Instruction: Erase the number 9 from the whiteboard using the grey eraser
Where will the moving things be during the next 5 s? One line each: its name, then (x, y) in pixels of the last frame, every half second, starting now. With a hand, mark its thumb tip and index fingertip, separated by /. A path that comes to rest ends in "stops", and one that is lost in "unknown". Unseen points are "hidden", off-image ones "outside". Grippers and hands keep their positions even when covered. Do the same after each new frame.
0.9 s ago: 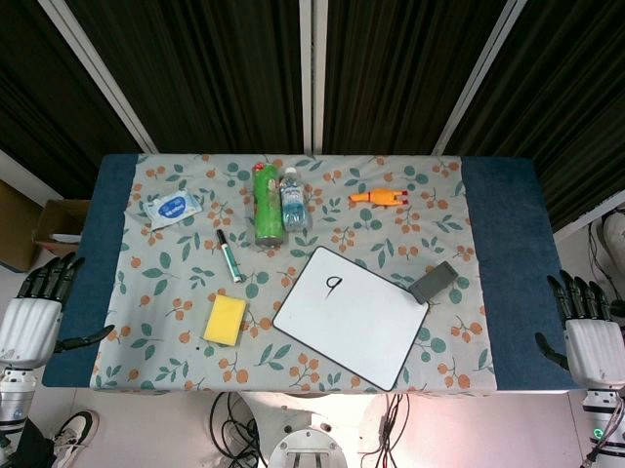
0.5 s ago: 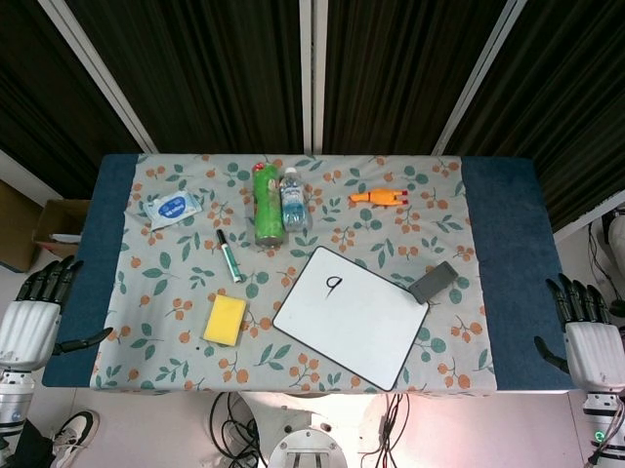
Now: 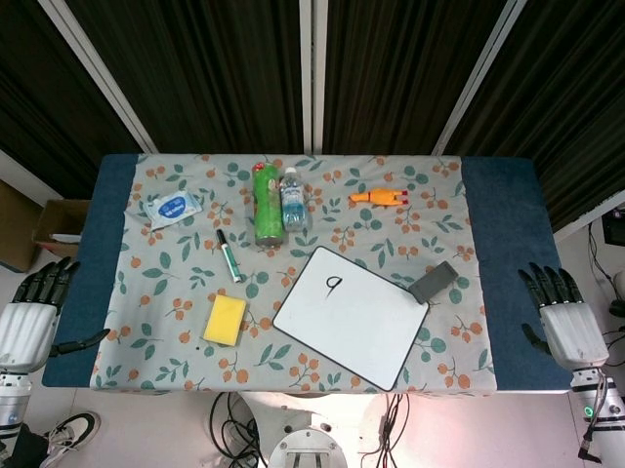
grey eraser: (433, 282) (433, 282) (433, 282) (433, 282) (433, 282) (433, 282) (433, 280) (392, 272) (322, 277) (324, 283) (335, 292)
right robot hand: (523, 325)/(519, 270) (489, 304)/(469, 257) (453, 297)/(427, 254) (432, 298)/(407, 262) (428, 299)/(409, 271) (428, 299)/(412, 275) (427, 298)/(411, 274) (385, 289)/(369, 264) (318, 294)/(298, 273) (320, 300)/(299, 279) (331, 308)/(310, 286)

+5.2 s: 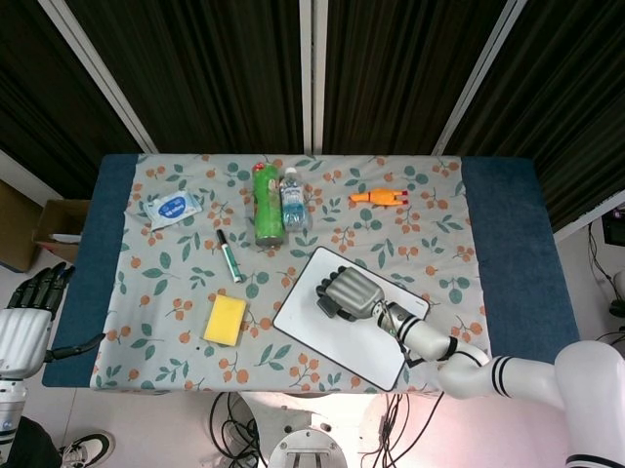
grey eraser: (342, 295) (323, 274) (325, 276) (348, 287) (353, 284) (337, 278) (330, 294) (380, 291) (456, 261) (461, 272) (461, 276)
right robot hand: (338, 312)/(316, 290) (318, 291)/(299, 268) (320, 292)/(300, 270) (342, 304)/(323, 280) (346, 301)/(329, 276) (329, 295)/(313, 270) (324, 311)/(306, 287) (372, 306)/(355, 281) (442, 275)/(433, 247) (448, 291)/(435, 247) (487, 311)/(483, 251)

